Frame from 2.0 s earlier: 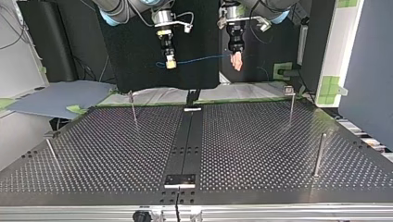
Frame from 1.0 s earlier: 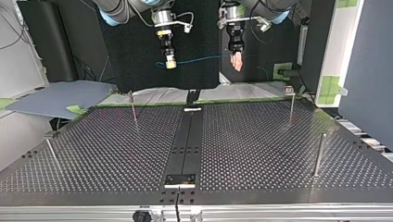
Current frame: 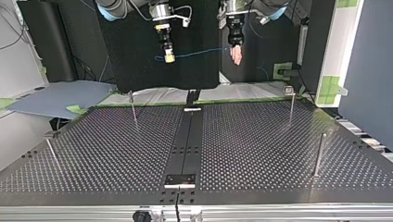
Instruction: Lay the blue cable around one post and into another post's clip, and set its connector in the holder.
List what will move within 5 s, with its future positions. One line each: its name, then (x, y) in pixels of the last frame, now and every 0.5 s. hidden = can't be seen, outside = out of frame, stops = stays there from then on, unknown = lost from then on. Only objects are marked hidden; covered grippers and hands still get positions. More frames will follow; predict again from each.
blue cable: (206, 51) (207, 50) (212, 47) (218, 52) (220, 58) (222, 69) (225, 79) (230, 86) (238, 93) (251, 104) (264, 112)
robot's left gripper: (236, 53) (237, 51) (237, 48) (242, 50) (246, 57) (253, 65) (254, 78) (272, 82) (287, 91) (304, 107) (340, 131)
robot's right gripper: (170, 58) (170, 58) (180, 57) (186, 63) (183, 67) (181, 82) (185, 91) (188, 98) (196, 103) (206, 113) (217, 116)

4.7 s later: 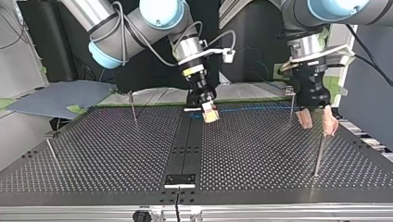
blue cable: (257, 108) (269, 115) (279, 122) (286, 127) (291, 133) (294, 139) (291, 143) (283, 145) (272, 146) (265, 145) (260, 143)
robot's left gripper: (316, 118) (350, 135) (349, 144) (356, 146) (359, 152) (364, 160) (358, 158) (351, 153) (343, 150) (338, 148) (333, 147)
robot's right gripper: (211, 114) (221, 119) (238, 123) (245, 130) (256, 134) (258, 143) (250, 145) (232, 148) (208, 144) (192, 140) (182, 132)

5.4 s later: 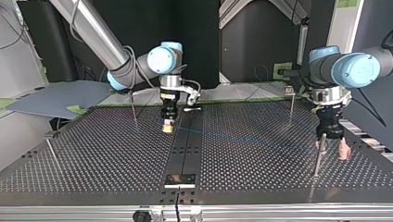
blue cable: (255, 142) (251, 135) (248, 129) (245, 121) (242, 114) (239, 107) (236, 106) (237, 115) stops
robot's right gripper: (170, 126) (156, 114) (151, 92) (140, 78) (125, 71) (114, 63) (103, 72) (100, 86) (109, 82) (110, 83) (113, 86)

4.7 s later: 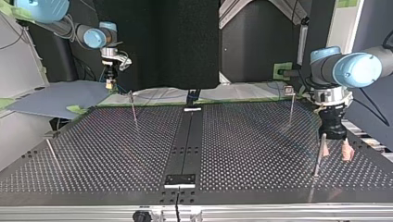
robot's left gripper: (334, 148) (334, 148) (335, 148) (332, 144) (328, 132) (359, 131) (383, 144) (379, 148) (364, 132) (340, 120) (337, 119)
robot's right gripper: (111, 85) (115, 86) (104, 85) stops

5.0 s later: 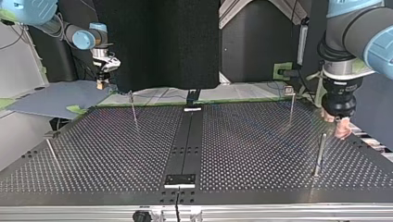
robot's left gripper: (337, 119) (333, 122) (332, 122) (333, 122) (333, 120) (291, 107) (263, 91) (243, 75) (220, 68) (202, 56) (177, 46)
robot's right gripper: (103, 85) (103, 85) (103, 85) (103, 85) (103, 85) (104, 85) (106, 83) (107, 82) (107, 82) (109, 82) (113, 81)

